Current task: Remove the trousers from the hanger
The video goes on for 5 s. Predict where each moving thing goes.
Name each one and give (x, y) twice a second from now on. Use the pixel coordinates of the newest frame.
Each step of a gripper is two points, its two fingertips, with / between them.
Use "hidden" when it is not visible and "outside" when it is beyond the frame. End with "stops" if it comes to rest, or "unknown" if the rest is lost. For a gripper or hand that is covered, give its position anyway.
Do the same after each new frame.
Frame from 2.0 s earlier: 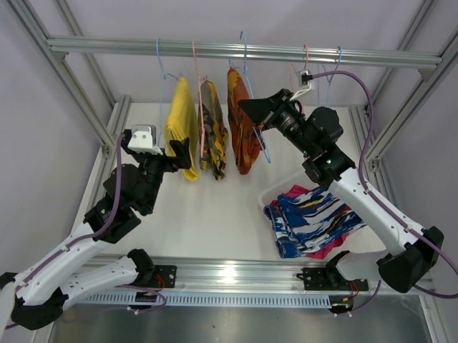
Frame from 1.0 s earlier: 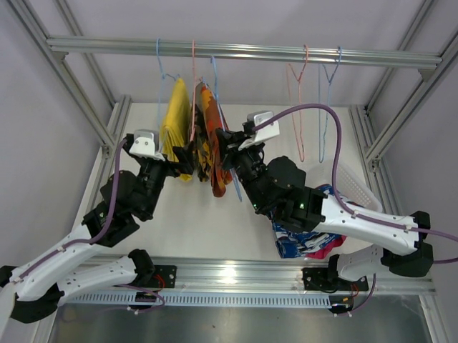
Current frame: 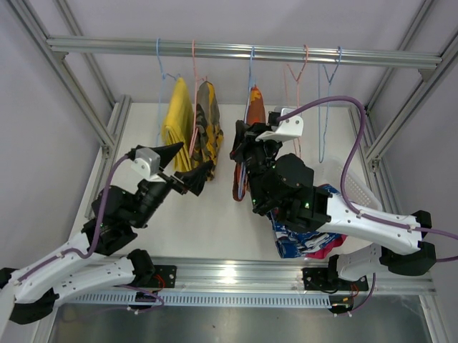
orange camouflage trousers: (249, 143) (238, 150) (233, 155) (235, 156) (240, 157) (237, 159) (232, 160) (229, 165) (223, 175) (218, 186) (213, 198)
blue wire hanger: (247, 129) (241, 135) (239, 137) (239, 139) (240, 139) (239, 142) (237, 145) (241, 151) (243, 157) (245, 163) (244, 176)
left gripper: (182, 144)/(213, 162) (207, 152)/(233, 176) (208, 152)/(234, 177) (209, 152)/(236, 177) (209, 153)/(237, 177) (213, 158)/(236, 178) (218, 163)/(235, 179) (222, 170)/(235, 180) (220, 175)/(232, 186) (220, 178)/(231, 192) (226, 176)/(239, 193)
right gripper: (238, 121)/(242, 123) (232, 127)/(236, 128) (229, 131)/(232, 132) (229, 132)/(232, 133) (228, 133)/(232, 133) (228, 136)/(231, 136) (227, 139)/(229, 140) (235, 145)/(236, 147) (242, 156)/(244, 158) (249, 167)/(251, 170) (249, 179)/(251, 182)

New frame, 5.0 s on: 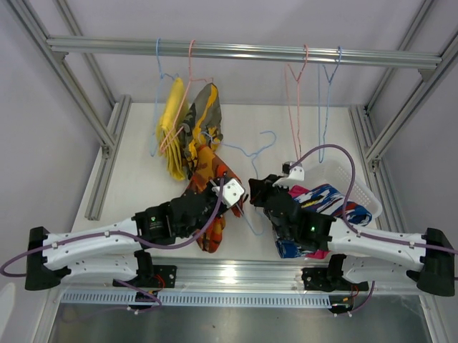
orange camouflage trousers: (213, 198) (222, 200) (226, 201) (231, 194) (236, 189) (240, 187) (239, 201) (236, 200) (231, 191) (240, 187) (241, 185)
blue wire hanger: (244, 176) (252, 182) (258, 186) (264, 184) (270, 182) (274, 181) (263, 198) (256, 194) (249, 166) (253, 168) (254, 167)
left gripper: (226, 176)/(239, 193) (234, 176)/(247, 194) (241, 183)/(258, 202) (257, 198)/(269, 213) (264, 201)/(275, 215) (263, 195)/(275, 210) (213, 169)/(238, 190) (192, 159)/(222, 172) (202, 149)/(238, 169) (216, 161)/(248, 185) (225, 173)/(257, 200)
right gripper: (249, 179)/(251, 182) (250, 182)/(252, 185) (251, 183)/(253, 186) (257, 180)/(259, 183) (264, 179)/(265, 182) (267, 180)/(269, 183) (251, 197)/(252, 201) (240, 197)/(242, 200) (246, 164)/(248, 168) (247, 162)/(248, 166) (247, 161)/(249, 164)

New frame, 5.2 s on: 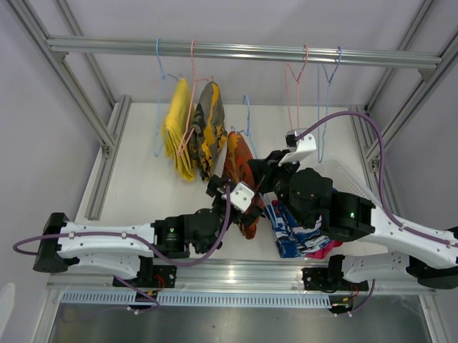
orange camouflage trousers: (242, 184) (245, 183) (247, 183) (246, 184) (246, 184) (246, 184) (246, 184) (239, 186) (230, 188) (209, 187) (195, 187)
blue wire hanger: (255, 166) (259, 165) (262, 165) (260, 166) (259, 167) (259, 169) (259, 172) (256, 175) (248, 173) (241, 185) (247, 187)
left gripper: (228, 177)/(260, 206) (228, 177)/(262, 207) (228, 176)/(263, 206) (228, 174)/(262, 203) (230, 174)/(262, 203) (232, 170)/(263, 196) (233, 167)/(260, 187) (229, 167)/(245, 179) (220, 169)/(226, 174) (190, 168)/(194, 174) (173, 167)/(176, 173)
right gripper: (248, 160)/(249, 164) (252, 160)/(253, 164) (254, 161)/(255, 164) (253, 162)/(254, 166) (251, 163)/(253, 167) (252, 167)/(254, 171) (253, 172)/(255, 176) (252, 177)/(254, 180) (249, 179)/(251, 182) (244, 190)/(245, 193) (248, 192)/(250, 195)

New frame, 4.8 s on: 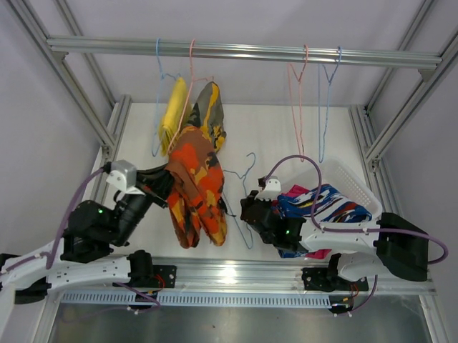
orange camouflage trousers: (197, 186) (194, 188) (205, 192) (250, 196) (289, 199) (307, 211) (309, 214) (308, 214) (309, 216) stops
blue wire hanger: (239, 197) (256, 176) (294, 159) (347, 144) (374, 156) (394, 175) (393, 179) (389, 179) (390, 179) (399, 181) (386, 156)
left gripper: (173, 167)/(176, 173) (174, 167)/(177, 173) (193, 167)/(196, 172) (253, 158)/(257, 164) (315, 151)/(320, 157) (344, 181)/(352, 192) (332, 176)/(350, 194) (312, 165)/(342, 184) (305, 166)/(339, 185) (318, 183)/(342, 200) (267, 155)/(298, 179)
right gripper: (241, 199)/(243, 202) (256, 184)/(259, 187) (294, 167)/(296, 170) (352, 154)/(354, 158) (377, 167)/(379, 171) (389, 181)/(390, 185) (388, 185)/(390, 188) (385, 186)/(387, 190) (387, 187)/(389, 191) (396, 187)/(399, 190) (380, 162)/(383, 165)

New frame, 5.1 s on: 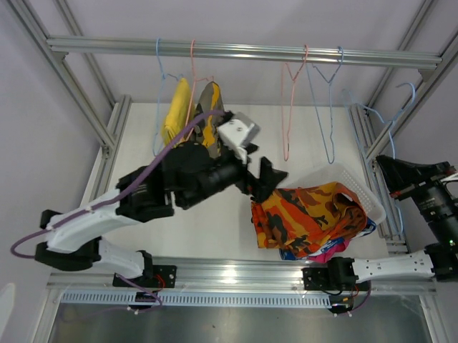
blue wire hanger: (383, 150) (397, 117) (417, 68) (408, 55) (393, 63) (384, 82) (376, 104) (365, 116) (351, 119) (335, 105) (302, 93)
left gripper: (255, 148)/(287, 174) (200, 146)/(230, 162) (201, 146)/(231, 162) (201, 147)/(231, 162) (202, 147)/(232, 162) (202, 147)/(232, 162) (202, 147)/(233, 162) (199, 144)/(233, 162) (193, 140)/(231, 162) stops
right gripper: (376, 156)/(379, 159) (391, 124)/(393, 127) (405, 76)/(409, 76) (382, 64)/(387, 62) (347, 79)/(352, 78) (351, 96)/(354, 96) (365, 112)/(368, 114) (378, 130)/(381, 133) (390, 147)/(392, 151) (382, 131)/(385, 134) (314, 120)/(319, 120)

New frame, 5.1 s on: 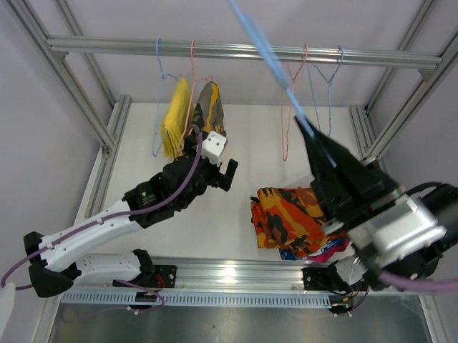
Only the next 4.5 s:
blue wire hanger: (292, 89) (352, 46) (306, 44) (299, 42) (343, 40) hidden hidden hidden (318, 39) (308, 34)
right gripper: (295, 116)/(301, 116) (349, 65)/(354, 64) (316, 73)/(321, 72) (311, 74)/(316, 73) (342, 66)/(347, 66) (363, 60)/(368, 60) (378, 55)/(383, 55) (359, 53)/(364, 52) (321, 45)/(326, 44) (308, 42)/(313, 39)

